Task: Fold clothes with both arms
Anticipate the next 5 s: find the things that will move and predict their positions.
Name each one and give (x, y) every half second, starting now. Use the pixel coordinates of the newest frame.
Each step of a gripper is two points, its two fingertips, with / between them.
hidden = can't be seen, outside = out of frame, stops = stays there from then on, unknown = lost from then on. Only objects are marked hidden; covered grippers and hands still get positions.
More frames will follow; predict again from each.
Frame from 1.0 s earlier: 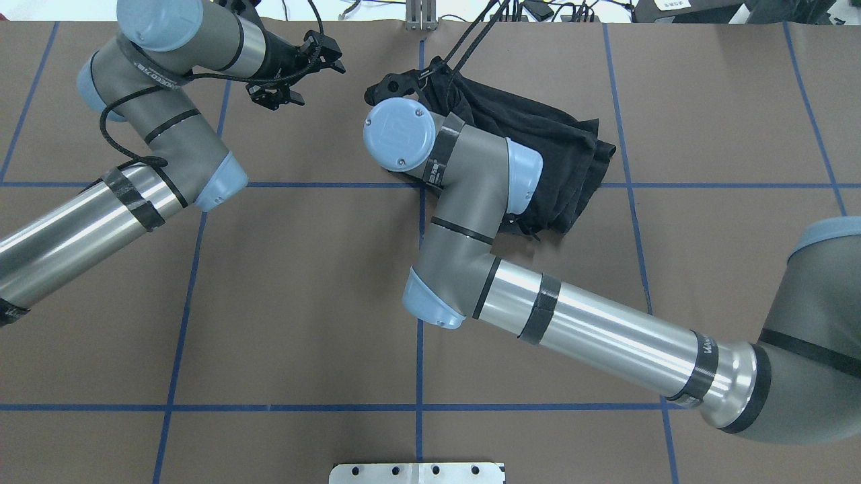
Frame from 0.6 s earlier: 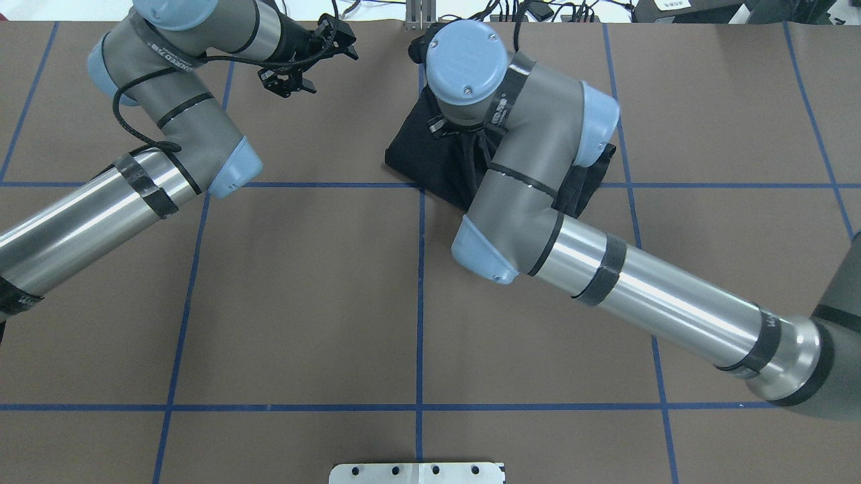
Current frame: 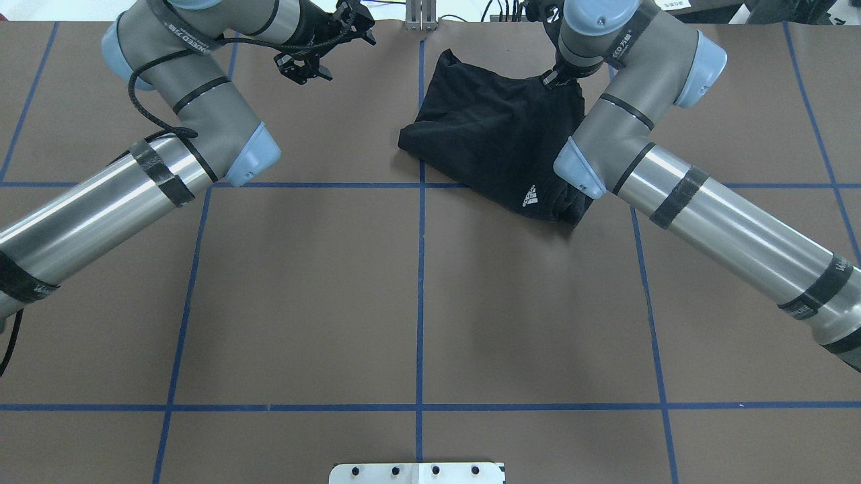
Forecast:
robot's left gripper: (330, 74)/(370, 42) (331, 74)/(371, 42) (328, 71)/(368, 40) (278, 62)/(321, 38) (145, 69)/(194, 65) (38, 68)/(91, 77) (6, 81)/(61, 96) outside/(40, 121) outside outside outside
robot's right gripper: (569, 79)/(570, 79) (573, 83)/(575, 82) (565, 83)/(594, 65) (617, 73)/(662, 53) (706, 66)/(759, 53) (758, 80)/(813, 69) (796, 116)/(849, 105) (843, 145)/outside outside outside outside

